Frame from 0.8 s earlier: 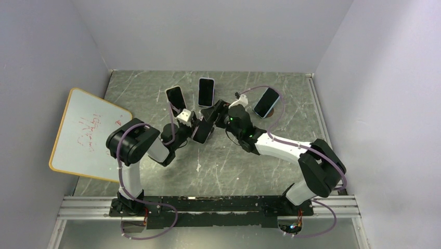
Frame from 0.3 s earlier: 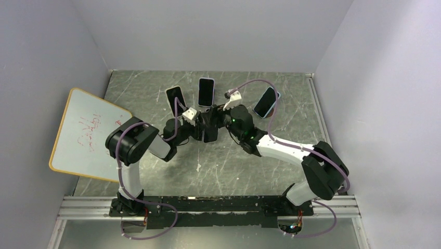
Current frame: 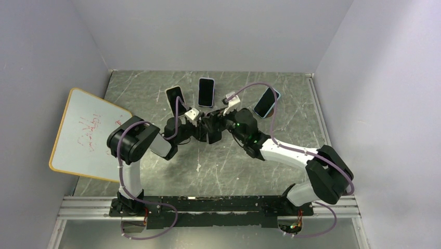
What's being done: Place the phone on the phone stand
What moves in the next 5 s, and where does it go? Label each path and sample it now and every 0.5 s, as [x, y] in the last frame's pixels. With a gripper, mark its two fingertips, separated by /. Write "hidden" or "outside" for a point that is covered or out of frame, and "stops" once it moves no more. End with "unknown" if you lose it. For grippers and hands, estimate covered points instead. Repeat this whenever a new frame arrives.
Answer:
black phone: [214, 128] [215, 128] [216, 129] [216, 129] [216, 129] [216, 129] [215, 130] [215, 129] [220, 125] [227, 115] [232, 105]
black round-based phone stand: [207, 131] [209, 131] [209, 131] [209, 131] [209, 131] [209, 131] [209, 132] [208, 131] [213, 127] [221, 118] [227, 109]
robot's left gripper: [208, 124]/[211, 126] [212, 125]/[213, 127] [213, 126]/[215, 128] [213, 126]/[215, 128] [213, 126]/[214, 128] [213, 126]/[215, 128] [213, 126]/[215, 129] [207, 127]/[214, 133] [198, 131]/[207, 137] [193, 132]/[202, 138] [191, 133]/[201, 139]
robot's right gripper: [204, 117]/[218, 110] [204, 118]/[217, 108] [203, 125]/[218, 111] [209, 125]/[224, 115] [207, 125]/[222, 117] [207, 123]/[222, 115] [205, 126]/[217, 119] [205, 126]/[217, 119] [211, 119]/[225, 115] [219, 108]/[234, 106] [225, 97]/[240, 97]

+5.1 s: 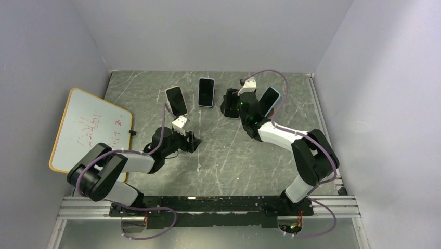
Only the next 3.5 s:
robot's left gripper: [191, 134]/[201, 140] [191, 134]/[201, 140] [191, 136]/[201, 142] [190, 137]/[201, 143] [189, 132]/[200, 138] [180, 102]/[196, 109] [150, 87]/[171, 94] [152, 90]/[172, 99]
robot's right gripper: [226, 96]/[241, 95] [229, 91]/[243, 91] [227, 90]/[244, 90] [226, 91]/[245, 90] [232, 91]/[252, 90] [237, 94]/[257, 94] [242, 94]/[261, 94] [243, 94]/[262, 95]

